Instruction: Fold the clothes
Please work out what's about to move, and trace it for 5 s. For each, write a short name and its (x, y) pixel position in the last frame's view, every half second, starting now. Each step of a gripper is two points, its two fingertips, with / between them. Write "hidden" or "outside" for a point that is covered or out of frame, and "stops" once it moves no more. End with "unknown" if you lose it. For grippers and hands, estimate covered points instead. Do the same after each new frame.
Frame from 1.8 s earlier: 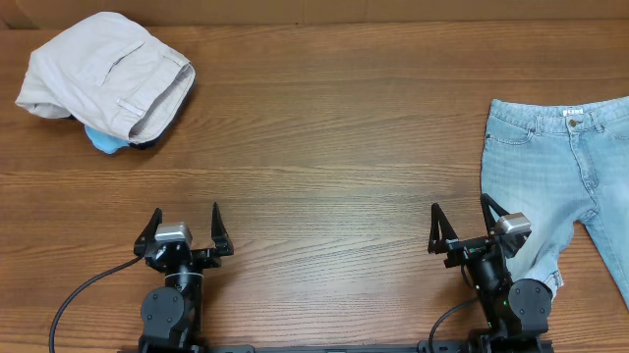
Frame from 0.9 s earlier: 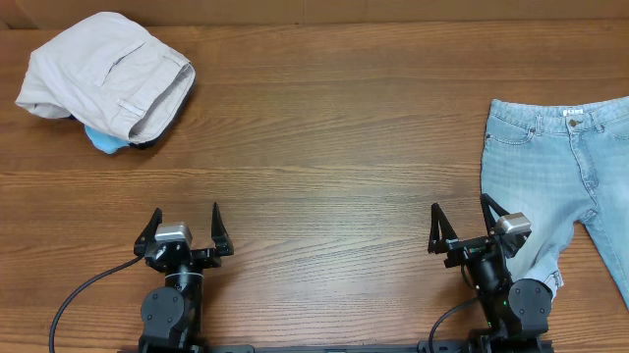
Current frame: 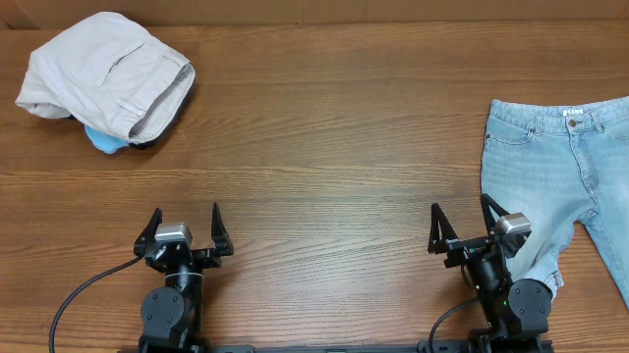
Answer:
light blue denim shorts: (574, 194) (574, 194) (574, 194) (574, 194) (574, 194) (572, 193) (569, 192) (566, 190) (512, 188) (459, 185) (405, 182)
robot's left gripper: (161, 210)/(214, 205) (161, 210)/(214, 205) (161, 194)/(218, 197) (150, 181)/(213, 184) (194, 139)/(249, 144) (213, 140)/(264, 146) (213, 143)/(264, 149) (213, 145)/(264, 151) (184, 124)/(241, 129) (189, 111)/(239, 115) (274, 111)/(278, 111)
robot's right gripper: (433, 208)/(480, 197) (433, 208)/(480, 197) (432, 209)/(477, 198) (436, 193)/(481, 196) (429, 126)/(474, 137) (477, 140)/(504, 161) (472, 142)/(498, 160) (467, 149)/(468, 150) (288, 189)/(301, 180) (316, 179)/(334, 170) (412, 130)/(442, 141)

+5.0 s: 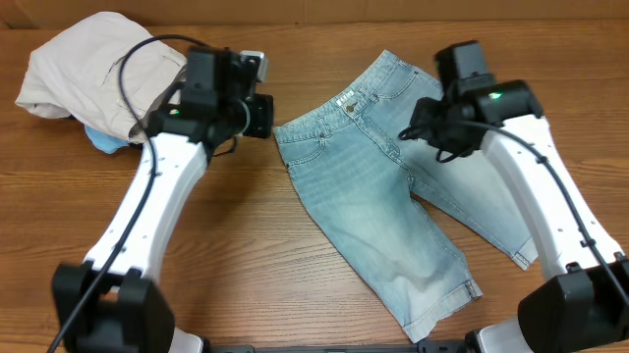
light blue denim shorts: (405, 182) (406, 182) (352, 178) (316, 176) (335, 174) (349, 174) (349, 175) (350, 174) (349, 174) (348, 174) (342, 171)
robot's left gripper: (274, 111)/(278, 111) (308, 147)/(308, 147) (246, 147)/(246, 147) (207, 157)/(208, 157) (224, 148)/(229, 147) (241, 124)/(271, 126) (276, 129)/(282, 131) (256, 155)/(268, 158) (251, 177)/(265, 179) (252, 172)/(272, 175) (293, 120)/(298, 121)
robot's right gripper: (412, 130)/(442, 141) (419, 126)/(461, 147) (419, 142)/(463, 164) (421, 201)/(443, 216) (466, 168)/(468, 170) (482, 144)/(494, 158) (439, 204)/(455, 221) (425, 246)/(442, 264) (416, 251)/(430, 269) (445, 195)/(461, 211) (435, 196)/(454, 210)

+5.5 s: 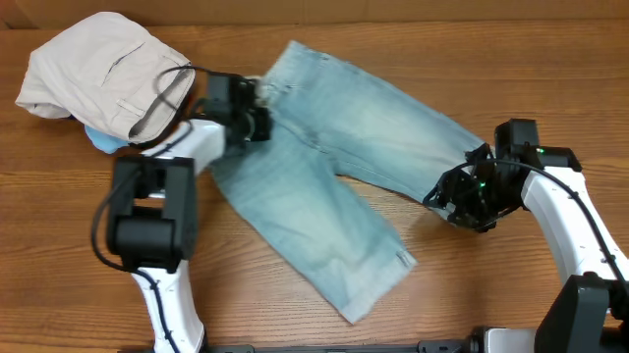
light blue denim shorts: (330, 165) (308, 162) (294, 160) (302, 157) (308, 155) (308, 157) (311, 156) (328, 153) (345, 150) stops
robot's left gripper: (265, 125)/(267, 124) (230, 130)/(234, 128) (222, 108)/(237, 106) (211, 172)/(227, 170) (222, 178)/(235, 175) (230, 136)/(245, 132) (232, 127)/(243, 125) (229, 124)/(241, 122) (220, 145)/(233, 143) (207, 164)/(224, 162) (200, 188)/(231, 183)
robot's right gripper: (423, 205)/(446, 219) (375, 232)/(401, 235) (370, 242)/(395, 240) (390, 246)/(390, 246) (447, 209)/(451, 210) (416, 213)/(441, 221) (381, 253)/(406, 258) (431, 257)/(431, 257) (485, 198)/(494, 210) (461, 223)/(482, 247) (463, 240)/(466, 245)

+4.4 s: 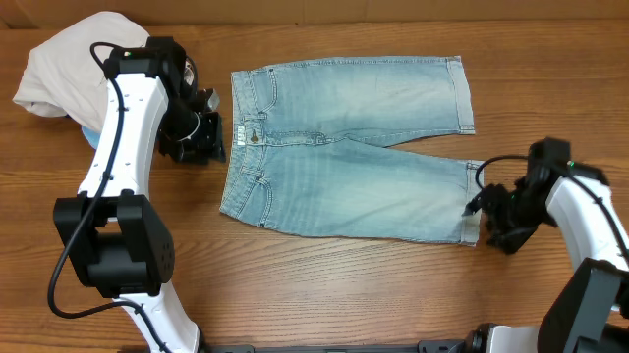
light blue denim shorts: (345, 150) (345, 150) (345, 150) (345, 150) (345, 150) (346, 153) (346, 164) (346, 175) (336, 178) (321, 178) (318, 179)
robot's left gripper: (209, 162)/(225, 159) (199, 183)/(230, 178) (217, 203)/(236, 199) (224, 205)/(245, 197) (224, 220)/(242, 212) (234, 213)/(234, 213) (220, 224)/(220, 224) (184, 228)/(185, 228) (184, 232)/(186, 231) (187, 235)/(188, 234) (185, 238)/(186, 238)
robot's right gripper: (463, 216)/(485, 241) (462, 239)/(468, 247) (464, 241)/(465, 243) (464, 241)/(466, 243) (464, 240)/(466, 242) (464, 241)/(466, 243) (492, 219)/(493, 221) (515, 187)/(516, 188) (475, 146)/(476, 147) (443, 144)/(444, 144) (453, 148)/(454, 149)

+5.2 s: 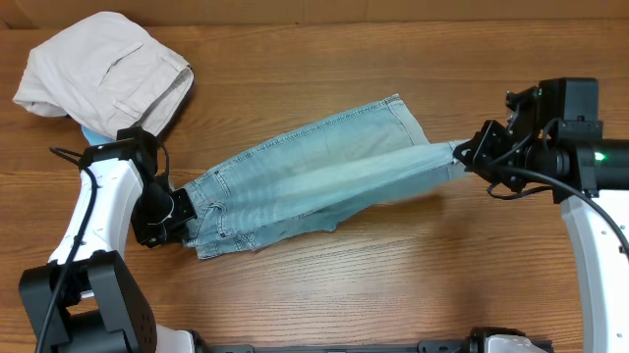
light blue denim shorts: (319, 179) (316, 179) (314, 179) (314, 179) (313, 179) (314, 179) (310, 180) stops
robot's left gripper: (185, 240)/(186, 240) (181, 245)/(191, 240) (168, 230)/(187, 220) (164, 230)/(196, 215) (242, 198)/(243, 198) (248, 175)/(252, 175) (214, 205)/(223, 204) (168, 186)/(206, 175) (162, 184)/(192, 169) (184, 179)/(200, 170) (195, 176)/(195, 176)
robot's right gripper: (458, 153)/(459, 154) (450, 150)/(451, 151) (428, 123)/(429, 124) (412, 123)/(439, 136) (431, 155)/(431, 155) (399, 168)/(399, 168) (395, 174)/(402, 176) (388, 173)/(405, 179) (387, 173)/(406, 179) (387, 173)/(406, 179) (389, 152)/(410, 157)

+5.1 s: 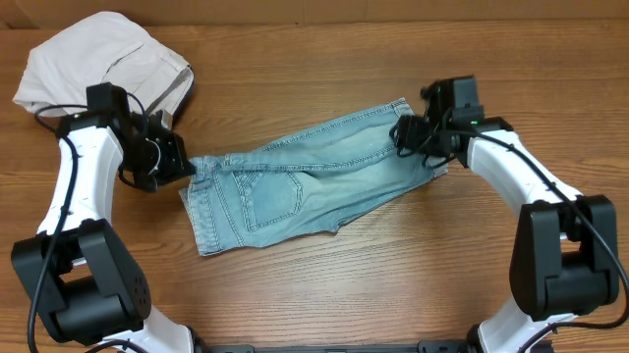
robot's left gripper: (193, 170)/(194, 170) (192, 167)/(192, 166) (192, 167)/(192, 166) (187, 168)/(198, 163) (182, 170)/(203, 160) (176, 169)/(202, 158) (171, 163)/(195, 148) (187, 171)/(206, 166) (195, 176)/(203, 175) (178, 163)/(205, 163) (192, 166)/(208, 167)
robot's right gripper: (391, 132)/(412, 137) (401, 127)/(429, 138) (408, 134)/(422, 139) (408, 117)/(436, 127) (404, 124)/(430, 133) (414, 127)/(415, 127) (419, 115)/(420, 115) stops

